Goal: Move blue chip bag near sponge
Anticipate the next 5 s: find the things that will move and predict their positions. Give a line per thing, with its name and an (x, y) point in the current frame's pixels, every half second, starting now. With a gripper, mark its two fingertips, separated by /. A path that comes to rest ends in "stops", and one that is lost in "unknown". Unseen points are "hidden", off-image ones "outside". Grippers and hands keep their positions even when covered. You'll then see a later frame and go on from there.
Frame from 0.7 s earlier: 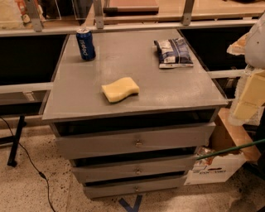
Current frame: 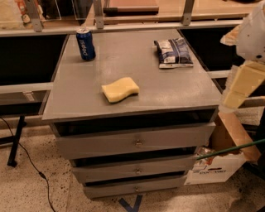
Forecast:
robot gripper: (224, 110)/(221, 41) (206, 87)/(207, 23) (188, 63)/(193, 5) (182, 58)/(200, 4) (175, 51)/(205, 8) (172, 50)/(203, 14) (170, 49)/(201, 19) (169, 52)/(199, 24) (166, 55)/(195, 32) (161, 57)/(189, 36) (159, 60)/(187, 41)

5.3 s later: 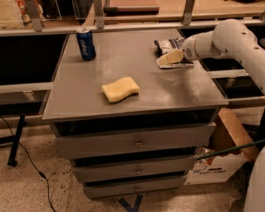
blue chip bag: (173, 53) (172, 53) (169, 52) (167, 50) (166, 49) (164, 41) (157, 34) (143, 29) (123, 28) (114, 34) (111, 36)
robot gripper: (158, 63)/(185, 44) (159, 62)/(182, 47) (162, 59)/(176, 48) (162, 56)/(172, 48) (161, 54)/(168, 47) (161, 45)/(167, 38) (156, 36)/(160, 30) (145, 31)/(148, 26) (132, 34)/(132, 29) (126, 39)/(126, 34) (124, 42)/(125, 37)

